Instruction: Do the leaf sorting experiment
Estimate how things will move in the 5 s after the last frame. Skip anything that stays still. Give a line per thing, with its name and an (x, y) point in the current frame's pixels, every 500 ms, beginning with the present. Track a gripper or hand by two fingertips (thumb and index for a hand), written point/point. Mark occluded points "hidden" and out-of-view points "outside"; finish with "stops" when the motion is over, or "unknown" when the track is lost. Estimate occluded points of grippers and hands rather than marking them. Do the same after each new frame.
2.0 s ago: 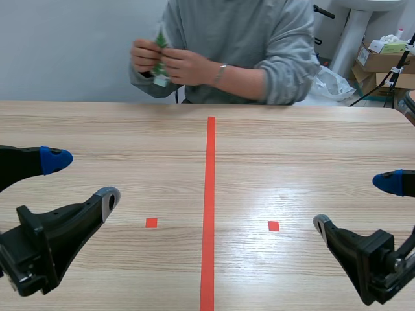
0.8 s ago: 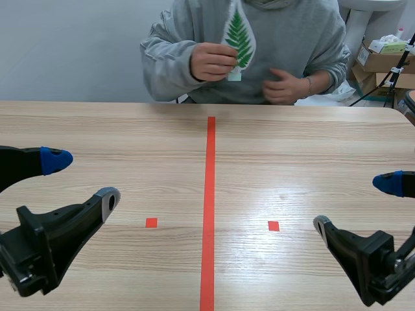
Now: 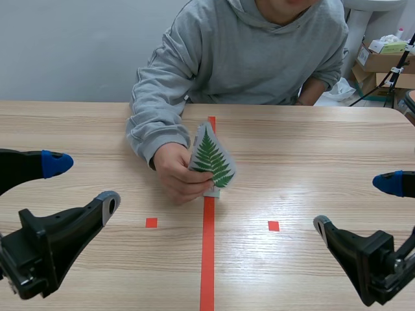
green fern leaf card on block base: (212, 161) (209, 161) (209, 159) (209, 159) (209, 159) (209, 159) (209, 159) (209, 159) (209, 160) (208, 162) (233, 149)
hand on the left: (204, 168)/(213, 176) (193, 173)/(203, 193) (152, 111)/(151, 117) outside outside outside outside outside outside outside outside
robot's right gripper: (318, 214)/(375, 179) (318, 214)/(375, 179) (318, 214)/(375, 179) (318, 214)/(375, 179) (322, 221)/(377, 185) (306, 174)/(347, 144) (234, 161)/(266, 135) (185, 168)/(215, 140) (190, 164)/(205, 150) (197, 158)/(199, 156) (207, 155)/(207, 154)

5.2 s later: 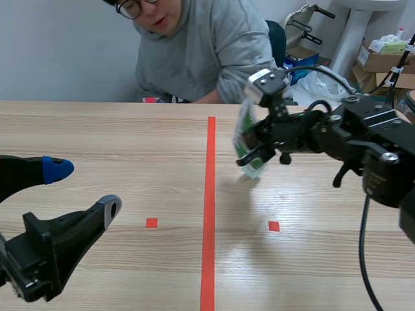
green fern leaf card on block base: (250, 140) (319, 116) (344, 124) (347, 133) (342, 142) (344, 145) (364, 136) (372, 126) (344, 124) (343, 131) (342, 138)
robot's right gripper: (246, 131)/(246, 131) (318, 103)/(319, 103) (339, 113)/(340, 113) (339, 128)/(345, 127) (319, 135)/(366, 126) (340, 124)/(341, 124) (360, 125)/(360, 125) (372, 103)/(373, 103) (348, 106)/(348, 106) (352, 113)/(352, 113) (349, 124)/(356, 123)

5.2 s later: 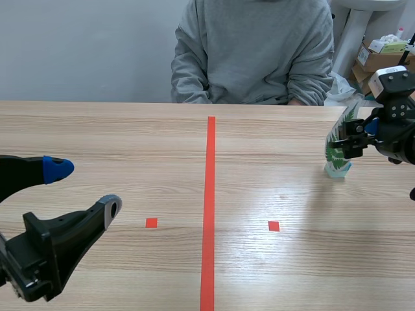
green fern leaf card on block base: (342, 141) (349, 141) stops
white card with brown fern leaf: hidden hidden (220, 87) (206, 166) (208, 178) stops
hand on the left: outside outside (214, 84)/(224, 89) (203, 155)/(209, 168) (189, 158)/(167, 172) (216, 88)/(219, 95) outside outside outside outside outside
robot's left gripper: (80, 174)/(120, 202) (80, 174)/(120, 203) (80, 180)/(120, 209) (80, 180)/(120, 209) (80, 180)/(120, 209) (80, 180)/(120, 210) (80, 180)/(120, 210) (80, 180)/(120, 210) (80, 180)/(120, 210) (80, 181)/(120, 210) (81, 185)/(121, 213)
robot's right gripper: (340, 125)/(365, 122) (328, 138)/(372, 131) (347, 174)/(401, 155) (343, 236)/(389, 203) (330, 227)/(376, 189) (330, 227)/(376, 188) (330, 227)/(376, 188) (332, 231)/(377, 191) (337, 237)/(383, 195) (320, 205)/(357, 180) (245, 177)/(270, 151)

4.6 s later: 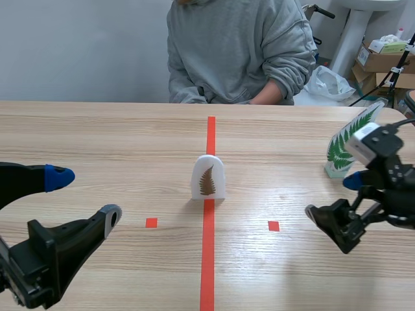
white card with brown fern leaf: (208, 178) (208, 178) (208, 178) (208, 178) (209, 176) (227, 174) (273, 168) (350, 163) (351, 172) stops
robot's right gripper: (304, 204)/(338, 180) (232, 169)/(258, 143) (189, 177)/(214, 153) (197, 177)/(213, 161) (204, 176)/(207, 173) (211, 173)/(212, 171) (268, 167)/(271, 166) (345, 162)/(348, 161) (346, 169)/(351, 168) (336, 176)/(367, 173) (319, 187)/(364, 178)

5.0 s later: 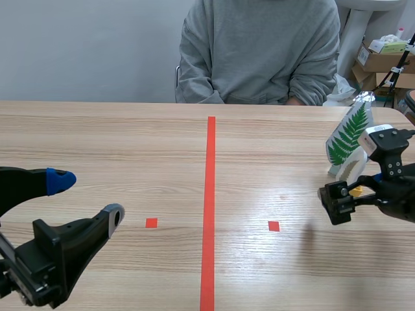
yellow leaf card on purple base: hidden hidden (228, 86) (209, 173) stops
hand on the left: outside outside (226, 96)/(225, 107) (217, 179)/(197, 185) (231, 102)/(222, 104) outside outside outside outside outside outside
robot's left gripper: (82, 185)/(122, 211) (82, 185)/(122, 211) (82, 186)/(122, 212) (82, 187)/(122, 214) (82, 188)/(122, 215) (82, 188)/(122, 215) (82, 188)/(122, 215) (86, 180)/(120, 209) (148, 169)/(171, 193) (202, 173)/(226, 198) (207, 171)/(226, 190)
robot's right gripper: (319, 187)/(364, 178) (310, 215)/(357, 190) (314, 200)/(365, 166) stops

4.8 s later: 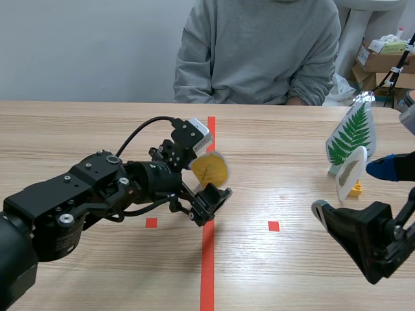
yellow leaf card on purple base: (209, 173) (209, 173) (213, 174) (152, 149) (100, 130) (84, 137) (74, 142) stops
broad green leaf card on red base: hidden hidden hidden hidden hidden hidden hidden hidden (239, 80) (209, 133) (206, 157)
hand on the left: outside outside outside outside outside outside outside outside (226, 52)/(233, 68) (242, 117)/(220, 137) (248, 148)/(217, 167)
robot's left gripper: (204, 169)/(229, 193) (211, 173)/(223, 184) (218, 176)/(218, 176) (164, 153)/(164, 153) (98, 125)/(98, 125) (82, 135)/(82, 135) (71, 137)/(84, 138) (32, 153)/(81, 161) (47, 186)/(102, 215) (81, 200)/(138, 244) (64, 180)/(121, 214)
robot's right gripper: (314, 199)/(365, 166) (314, 199)/(365, 166) (314, 200)/(365, 166) (314, 200)/(366, 166) (315, 200)/(366, 166) (315, 203)/(366, 169) (315, 203)/(366, 169) (317, 205)/(368, 170) stops

